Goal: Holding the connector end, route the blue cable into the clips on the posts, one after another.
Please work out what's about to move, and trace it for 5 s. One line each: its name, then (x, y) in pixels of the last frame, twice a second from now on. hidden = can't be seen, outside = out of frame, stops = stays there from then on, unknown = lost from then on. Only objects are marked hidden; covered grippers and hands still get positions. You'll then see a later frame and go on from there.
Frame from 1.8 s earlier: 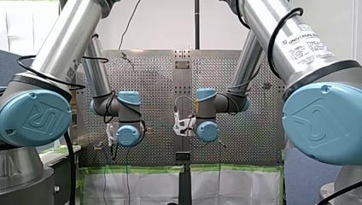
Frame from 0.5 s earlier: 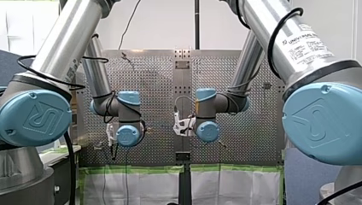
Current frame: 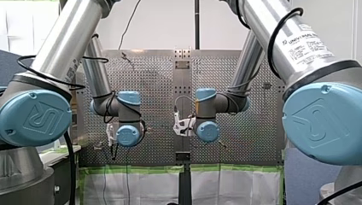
robot's right gripper: (193, 122) (193, 122) (193, 122) (193, 122) (193, 122) (193, 122) (193, 122) (193, 122) (193, 122) (193, 122) (192, 137)

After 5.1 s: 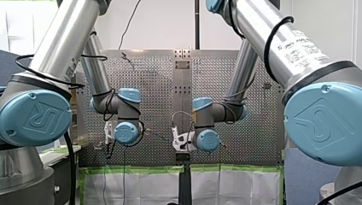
blue cable: (124, 177) (124, 176) (123, 164) (123, 150) (121, 140) (116, 136) (111, 132) (112, 130) (115, 129) (113, 130) (111, 130)
robot's left gripper: (141, 126) (141, 123) (136, 112) (135, 91) (129, 66) (122, 64) (117, 62) (116, 54) (116, 56) stops
robot's right gripper: (192, 139) (190, 135) (182, 112) (176, 83) (174, 72) (168, 66) (162, 62) (159, 57) (160, 52) (160, 54) (161, 56)

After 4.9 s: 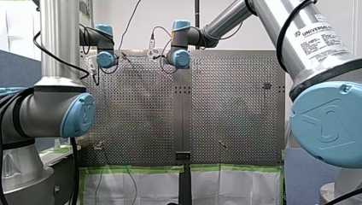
blue cable: (112, 130) (108, 130) (105, 130) (108, 130) (111, 130) (111, 130) (109, 130) (113, 130) (120, 128) (122, 127) (123, 127)
robot's left gripper: (115, 58) (115, 55) (116, 57) (115, 60) (114, 61) (110, 64) (112, 63) (113, 70) (116, 61) (119, 52) (120, 54)
robot's right gripper: (161, 55) (161, 54) (164, 54) (170, 56) (172, 59) stops

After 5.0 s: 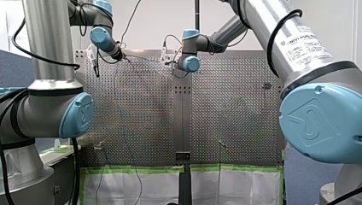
blue cable: (123, 127) (122, 126) (122, 125) (123, 125) (123, 124) (123, 124) (123, 123) (123, 123) (123, 123) (123, 123) (119, 121)
robot's left gripper: (120, 54) (122, 53) (134, 55) (136, 55) (139, 57) (138, 57) (137, 57) (137, 57) (136, 58) (136, 56) (139, 58)

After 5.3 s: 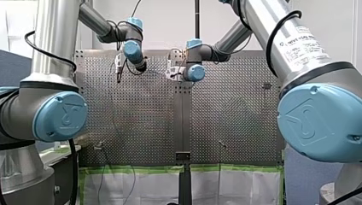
blue cable: (113, 116) (109, 106) (107, 94) (104, 81) (106, 71) (112, 65) (114, 61) (117, 59) (119, 58) (122, 57) (124, 58)
robot's left gripper: (144, 67) (151, 77) (156, 89) (168, 105) (170, 123) (176, 128) (183, 141) (192, 143) (204, 142) (210, 145) (213, 152)
robot's right gripper: (178, 76) (184, 89) (189, 104) (196, 117) (202, 129) (211, 141) (220, 145) (231, 146) (236, 154) (241, 153) (250, 151)

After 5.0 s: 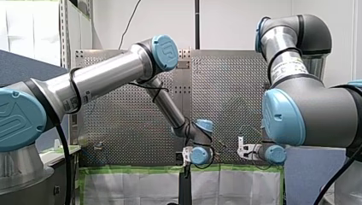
robot's left gripper: (213, 152) (216, 156) (219, 152) (222, 145) (220, 151) (218, 146) (218, 151) (216, 146) (213, 147) (212, 144) (211, 141)
robot's right gripper: (250, 151) (250, 146) (253, 147) (253, 148) (256, 152) (254, 150) (253, 148) (253, 148) (253, 146) (252, 143) (252, 138)

